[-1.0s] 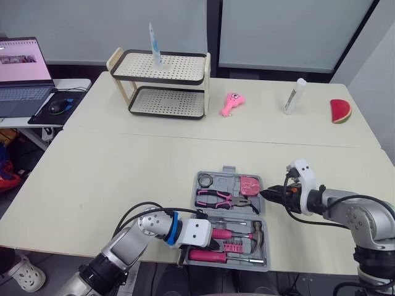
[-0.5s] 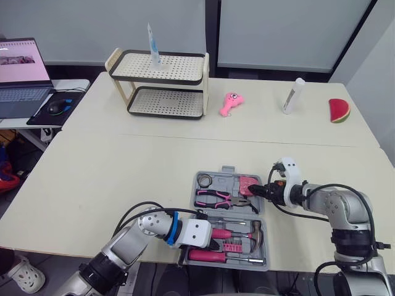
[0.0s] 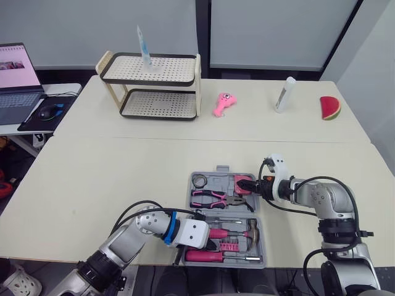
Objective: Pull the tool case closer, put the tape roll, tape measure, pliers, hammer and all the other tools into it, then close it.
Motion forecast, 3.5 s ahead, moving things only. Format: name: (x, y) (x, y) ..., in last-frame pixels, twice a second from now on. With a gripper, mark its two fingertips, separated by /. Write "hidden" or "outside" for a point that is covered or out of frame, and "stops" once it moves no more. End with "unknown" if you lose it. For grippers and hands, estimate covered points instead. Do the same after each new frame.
gray plastic tool case: (223, 219) (223, 219) (222, 218) (224, 229) (225, 239) stops
left gripper: (217, 247)/(215, 249) (215, 247)/(214, 249) (214, 247)/(212, 250) (186, 239)/(185, 241) (159, 230)/(159, 232) (185, 229)/(184, 231) (188, 225)/(188, 228) (161, 213)/(161, 215)
right gripper: (237, 184)/(238, 182) (233, 186)/(240, 176) (229, 189)/(242, 170) (262, 221)/(267, 193) (295, 253)/(291, 216) (268, 241)/(267, 232) (268, 238)/(267, 235) (287, 229)/(287, 226)

